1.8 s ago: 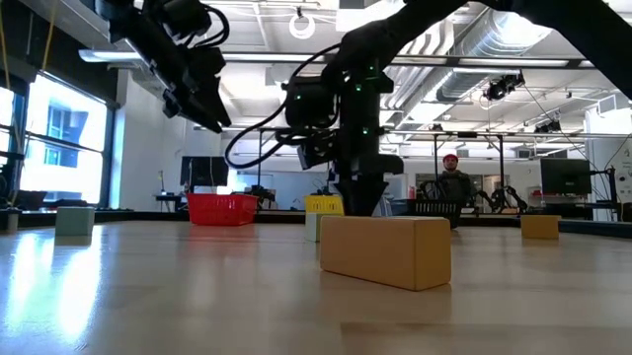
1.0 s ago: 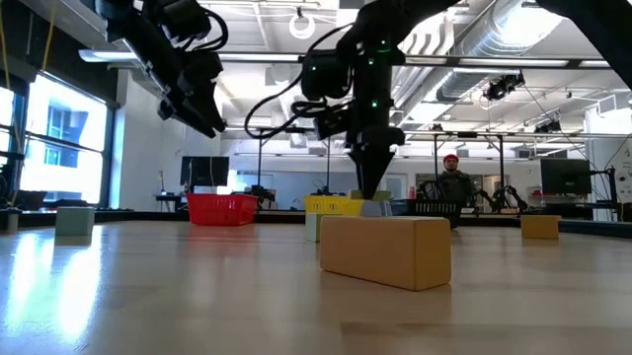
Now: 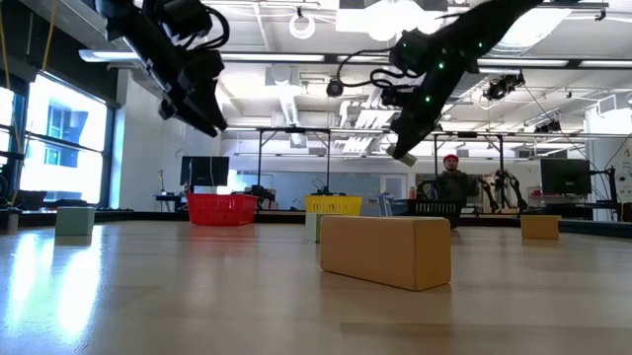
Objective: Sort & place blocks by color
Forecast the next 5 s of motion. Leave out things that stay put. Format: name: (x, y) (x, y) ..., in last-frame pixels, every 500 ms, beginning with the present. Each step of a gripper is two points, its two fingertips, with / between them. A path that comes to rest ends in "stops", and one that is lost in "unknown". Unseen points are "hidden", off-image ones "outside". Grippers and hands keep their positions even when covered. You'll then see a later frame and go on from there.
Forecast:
flat green block: (401, 156) (416, 186) hidden hidden hidden hidden hidden hidden hidden hidden hidden
light blue cube: (75, 221) (75, 221) (75, 221) (75, 221) (75, 221) (75, 221) (75, 221) (75, 221) (75, 221) (87, 219) (145, 207)
robot's left gripper: (215, 133)/(223, 128) (220, 131)/(227, 125) (219, 130)/(223, 124) (196, 140)/(198, 133) (142, 153)/(146, 147) (111, 176)/(116, 174) (89, 197)/(93, 196) (92, 198)/(96, 197) (88, 218)/(90, 221) (88, 226)/(88, 229) (148, 218)/(150, 218)
robot's right gripper: (397, 159)/(399, 156) (408, 189)/(411, 187) (419, 200)/(423, 197) (420, 198)/(428, 193) (401, 177)/(408, 173) (390, 169)/(396, 166) (391, 169)/(398, 164) (391, 169)/(398, 164) (391, 169)/(398, 165) (391, 170)/(398, 165) (383, 168)/(388, 164)

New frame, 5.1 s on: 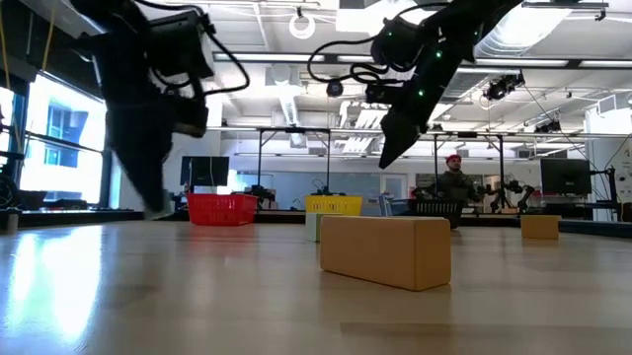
light blue cube: (157, 205) (246, 161) (278, 123) (292, 87) (308, 119) (320, 155) hidden hidden hidden hidden hidden
robot's left gripper: (167, 210)/(169, 210) (251, 165)/(256, 163) (283, 123)/(289, 120) (288, 84)/(293, 83) (305, 118)/(310, 117) (317, 155)/(323, 155) (308, 175)/(313, 176) (310, 173)/(318, 174) (300, 153)/(308, 152) (269, 109)/(275, 104) (251, 121)/(255, 117)
robot's right gripper: (381, 167)/(385, 163) (375, 163)/(381, 160) (369, 160)/(376, 158) (364, 156)/(372, 156) (363, 155)/(371, 155) (363, 155)/(371, 155) (359, 153)/(366, 158) (361, 145)/(365, 151) (370, 143)/(371, 150) (400, 123)/(382, 133) (405, 94)/(380, 109)

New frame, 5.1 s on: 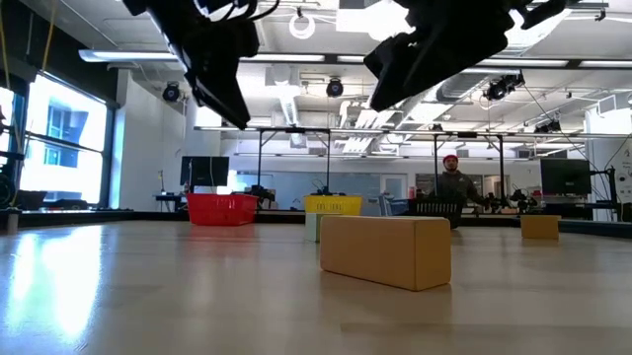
small green block: hidden hidden hidden hidden hidden hidden (393, 152) (413, 163) (426, 182) hidden hidden
robot's left gripper: (246, 129)/(249, 124) (257, 128)/(261, 121) (256, 129)/(261, 122) (255, 129)/(261, 122) (256, 129)/(261, 123) (256, 129)/(260, 123) (254, 130)/(259, 124) (254, 129)/(259, 124) (252, 130)/(256, 125) (219, 136)/(214, 125) (165, 143)/(164, 128)
robot's right gripper: (404, 93)/(378, 107) (416, 133)/(383, 146) (428, 180)/(390, 188) (435, 242)/(393, 242) (414, 256)/(395, 254) (385, 200)/(378, 197) (391, 159)/(393, 155) (412, 170)/(417, 166) (420, 187)/(426, 187) (425, 198)/(437, 197) (419, 195)/(430, 195)

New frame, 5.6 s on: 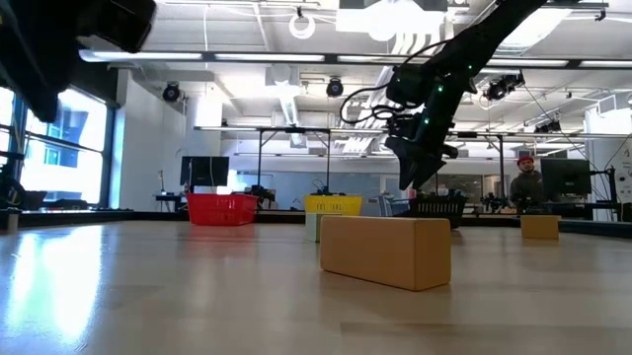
orange block: hidden hidden hidden hidden hidden hidden hidden (41, 174) (149, 138) (192, 147) (217, 146)
robot's left gripper: (72, 133)/(85, 110) outside outside outside outside outside outside (81, 185)/(94, 184) (167, 144)/(176, 145) (197, 148)/(204, 151) (227, 139)/(234, 140)
robot's right gripper: (403, 190)/(413, 189) (401, 189)/(411, 188) (401, 189)/(410, 188) (400, 189)/(409, 187) (396, 188)/(406, 187) (397, 188)/(406, 187) (397, 188)/(407, 187) (388, 186)/(396, 184) (375, 182)/(382, 180) (393, 186)/(399, 185) (454, 195)/(461, 191)

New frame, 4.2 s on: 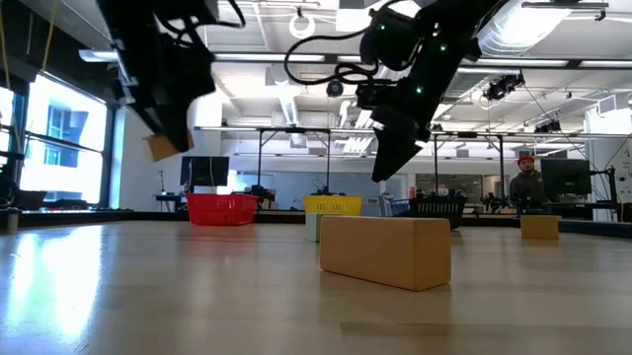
orange block: (168, 144) (207, 149) (223, 144) (222, 181) hidden hidden hidden hidden hidden hidden hidden
long light blue block: hidden hidden hidden hidden hidden hidden hidden hidden (579, 231) (439, 198) (377, 174)
robot's left gripper: (177, 146)/(185, 149) (213, 147)/(220, 149) (226, 141)/(233, 142) (224, 177)/(231, 179) (217, 198)/(226, 200) (223, 197)/(235, 198) (246, 167)/(257, 165) (255, 148)/(265, 145) (265, 145)/(273, 143) (266, 147)/(272, 145) (272, 144)/(280, 140)
robot's right gripper: (375, 181)/(382, 180) (416, 191)/(423, 189) (477, 196)/(485, 193) (552, 194)/(565, 195) outside outside outside outside (588, 240)/(598, 238) (444, 205)/(451, 204) (370, 182)/(375, 182)

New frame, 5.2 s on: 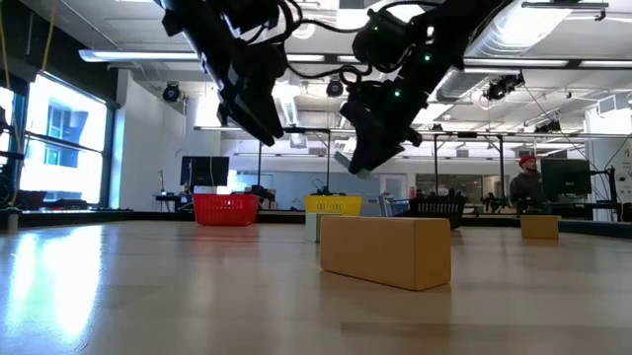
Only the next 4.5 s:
long light blue block: (352, 165) (345, 171) (338, 178) hidden hidden hidden hidden hidden hidden hidden
robot's left gripper: (273, 144)/(281, 138) (268, 137)/(273, 126) (224, 134)/(221, 117) (120, 145)/(106, 129) (60, 146)/(46, 136) (54, 145)/(38, 134) (98, 143)/(89, 138) (128, 146)/(123, 144) (131, 146)/(127, 143) (136, 145)/(133, 143)
robot's right gripper: (353, 172)/(358, 172) (342, 163)/(347, 164) (335, 183)/(340, 185) (336, 186)/(343, 189) (336, 184)/(343, 186) (330, 171)/(342, 173) (351, 168)/(362, 169) (413, 174)/(415, 177) (470, 159)/(463, 157) (523, 171)/(509, 169)

